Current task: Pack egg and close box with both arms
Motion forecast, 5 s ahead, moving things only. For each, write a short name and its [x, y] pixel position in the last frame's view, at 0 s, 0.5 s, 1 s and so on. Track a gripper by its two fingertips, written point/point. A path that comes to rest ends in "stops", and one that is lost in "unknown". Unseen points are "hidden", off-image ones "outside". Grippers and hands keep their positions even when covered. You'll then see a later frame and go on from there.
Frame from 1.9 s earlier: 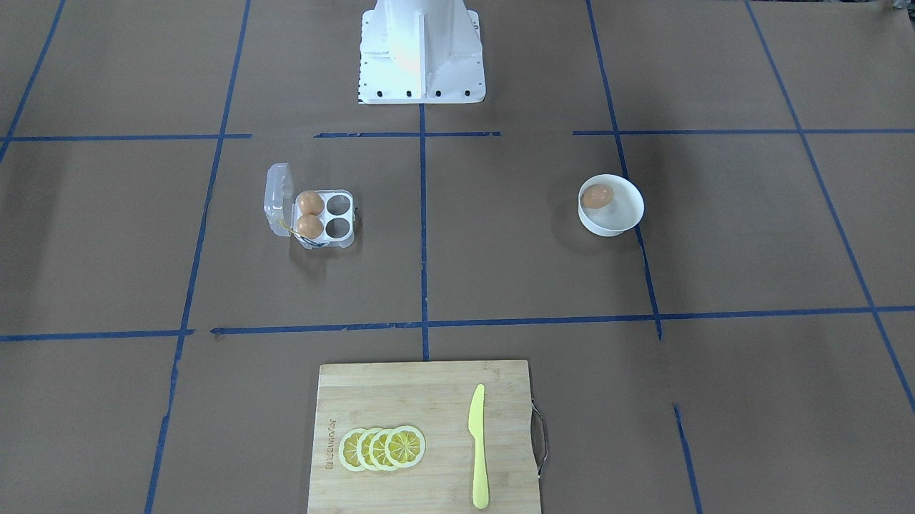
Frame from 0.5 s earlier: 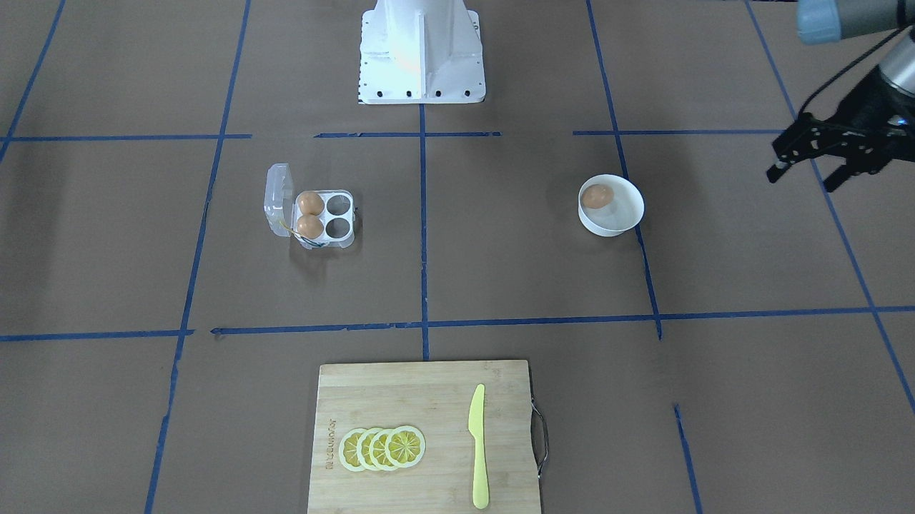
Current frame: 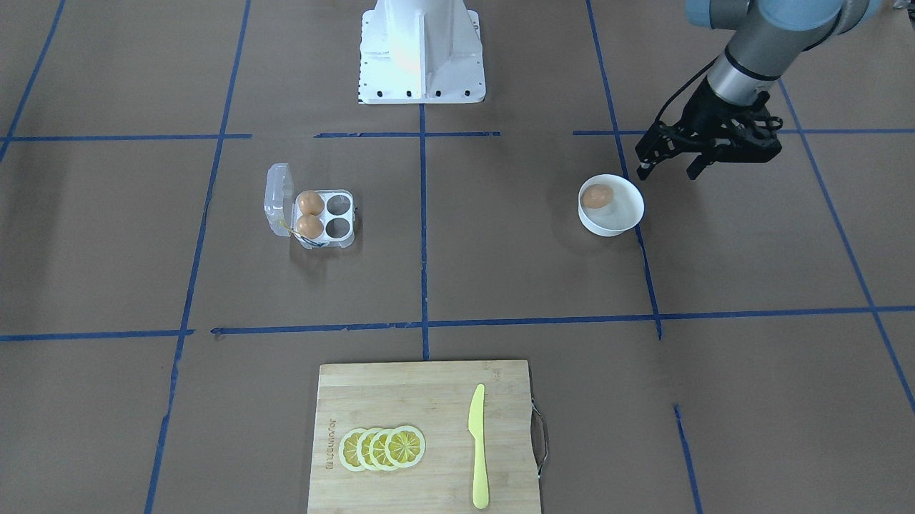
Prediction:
robot's left gripper: [690, 178]/[644, 178] [649, 197]/[605, 199] [637, 201]/[595, 203] [635, 201]/[594, 204] [631, 200]/[590, 203] [622, 196]/[581, 198] [615, 195]/[577, 197] stops

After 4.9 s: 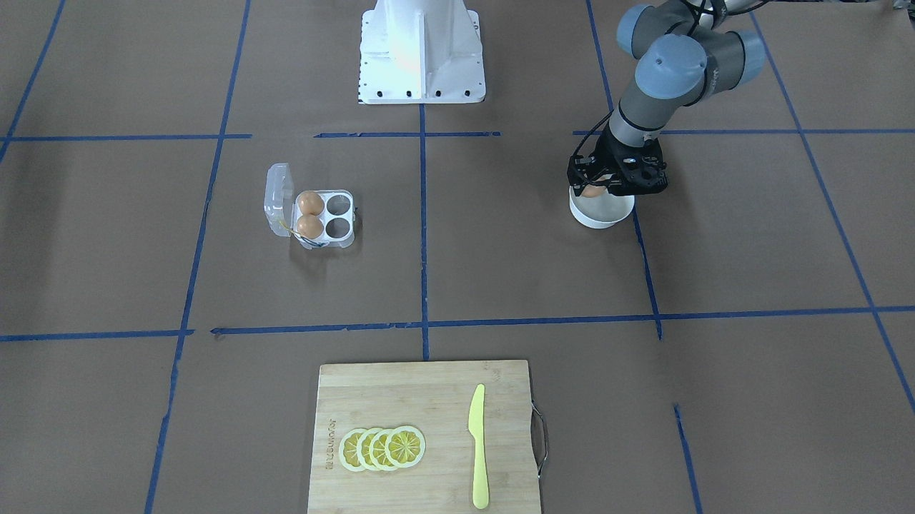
brown egg: [592, 188] [539, 190] [486, 191] [426, 193] [349, 199] [341, 200] stops
robot's left gripper: [607, 191]/[578, 193] [631, 197]/[600, 201] [555, 209]/[522, 210] [422, 197]/[392, 193] [359, 205]/[329, 200] [345, 204]/[315, 199] [353, 206]/[310, 197] [372, 211]/[323, 204] [458, 218]/[405, 213] [595, 234]/[533, 231] [751, 268]/[681, 265]
robot's right gripper: outside outside outside outside outside outside outside outside [66, 246]/[10, 248] [181, 228]/[153, 230] [234, 203]/[234, 203]

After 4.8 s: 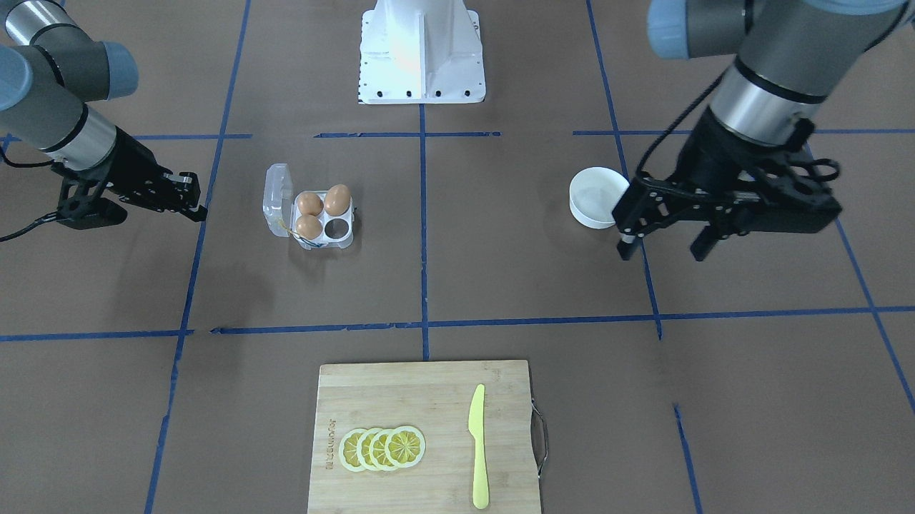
robot's left gripper: [689, 256]/[622, 253] [781, 272]/[708, 268] [799, 270]/[727, 265] [870, 266]/[796, 260] outside outside outside outside outside stops
robot's right gripper: [209, 215]/[199, 216] [275, 195]/[275, 195] [351, 189]/[351, 189] [373, 191]/[356, 194] [254, 227]/[193, 227] [31, 238]/outside outside outside outside stops

